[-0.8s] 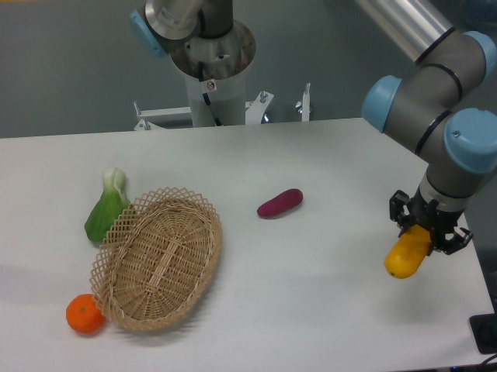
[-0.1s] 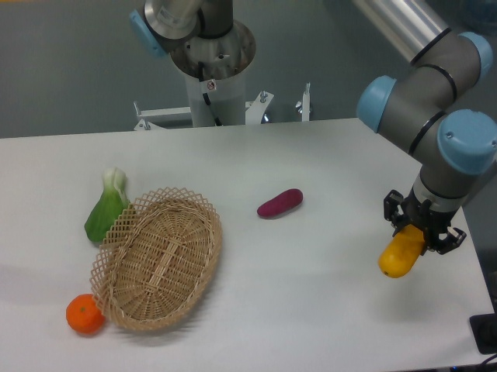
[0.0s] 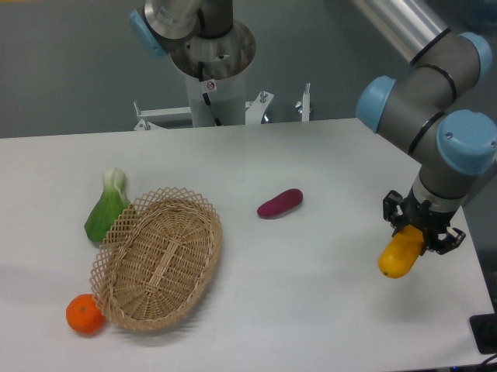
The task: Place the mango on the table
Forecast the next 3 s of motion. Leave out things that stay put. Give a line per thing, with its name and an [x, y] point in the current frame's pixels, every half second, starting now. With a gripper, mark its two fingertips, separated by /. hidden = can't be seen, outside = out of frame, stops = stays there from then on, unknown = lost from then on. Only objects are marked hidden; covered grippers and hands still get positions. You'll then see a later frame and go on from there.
yellow mango: [401, 251] [364, 268] [320, 253] [298, 247] stops
gripper: [417, 248]/[404, 239] [380, 262]/[368, 254] [329, 243]/[319, 234] [311, 244]/[296, 229] [324, 254]/[294, 225] [384, 255]/[345, 227] [430, 257]/[387, 230]

